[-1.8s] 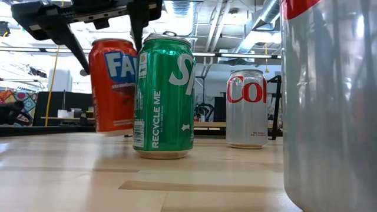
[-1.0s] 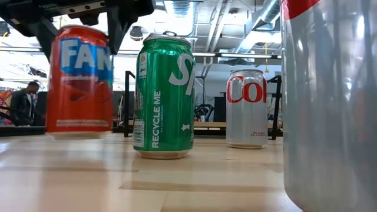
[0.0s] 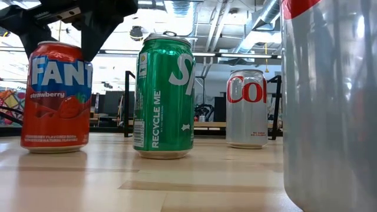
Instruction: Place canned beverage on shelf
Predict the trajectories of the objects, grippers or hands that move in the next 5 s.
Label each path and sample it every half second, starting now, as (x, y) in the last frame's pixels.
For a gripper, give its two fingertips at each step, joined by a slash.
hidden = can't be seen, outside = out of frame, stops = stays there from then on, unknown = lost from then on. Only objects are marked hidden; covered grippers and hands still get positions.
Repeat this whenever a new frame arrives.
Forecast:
red strawberry Fanta can: (57, 97) (69, 97) (75, 97) (77, 97) stops
robot's left gripper: (84, 61)/(38, 75) (99, 57)/(43, 74) (107, 39)/(38, 59) (91, 36)/(15, 54) (102, 16)/(14, 34) (113, 8)/(30, 33) (127, 12)/(37, 22) (140, 7)/(52, 11) (157, 26)/(95, 31) outside outside

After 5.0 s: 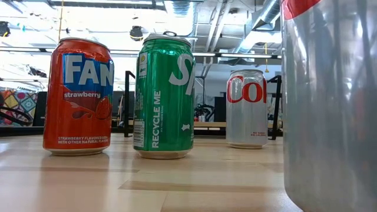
robot's left gripper: outside outside outside outside outside outside outside outside outside (126, 29)/outside (125, 39)/(56, 10)

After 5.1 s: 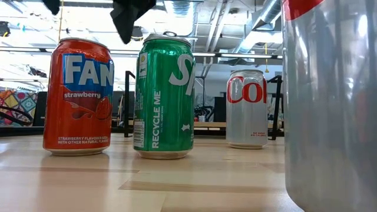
red strawberry Fanta can: (78, 97) (75, 97) (71, 97) (70, 96) (70, 96) (98, 79) (147, 52) (181, 55) (186, 67) (183, 80) (180, 81)
robot's left gripper: (124, 42)/(57, 15) (110, 55)/(33, 26) (113, 54)/(36, 32) (117, 76)/(47, 74) (102, 74)/(45, 73) (120, 58)/(75, 61) (159, 35)/(128, 42) (187, 38)/(166, 50) (193, 54)/(175, 66) (193, 65)/(175, 74) (191, 65)/(173, 74)

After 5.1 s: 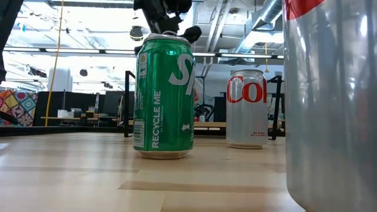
red strawberry Fanta can: (180, 81) (177, 87) (181, 85) (182, 94) (184, 97) (190, 99) stops
robot's left gripper: (189, 66)/(171, 75) (184, 72)/(165, 79) (190, 68)/(169, 76) (190, 80)/(169, 88) (192, 79)/(171, 87) (196, 75)/(175, 85) (209, 30)/(196, 43) outside outside outside outside
robot's right gripper: outside outside outside outside outside outside outside outside outside (193, 30)/(202, 42) (185, 69)/(194, 77)

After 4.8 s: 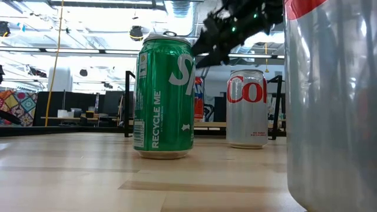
red strawberry Fanta can: (190, 99) (190, 98) (190, 98) (184, 88) (178, 85) (176, 90) (175, 94) (174, 98) (173, 100) stops
silver Diet Coke can: (340, 99) (340, 99) (340, 99) (340, 99) (340, 99) (340, 99) (340, 99) (346, 99) (352, 99) (358, 99) (362, 99)
robot's right gripper: (187, 55)/(196, 65) (183, 79)/(193, 86) (187, 81)/(194, 87) (185, 65)/(193, 71) (181, 63)/(189, 68) (180, 71)/(187, 74) (178, 75)/(186, 77) (176, 81)/(183, 84) (177, 82)/(184, 84) (178, 82)/(185, 85) (176, 85)/(183, 87)

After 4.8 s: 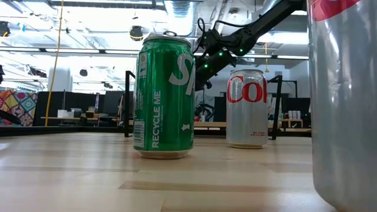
robot's right gripper: (176, 86)/(183, 89) (174, 86)/(182, 88) (173, 83)/(182, 86) (187, 56)/(194, 61) (246, 21)/(245, 37) outside/(337, 14) outside outside outside outside (330, 115)/(341, 121)

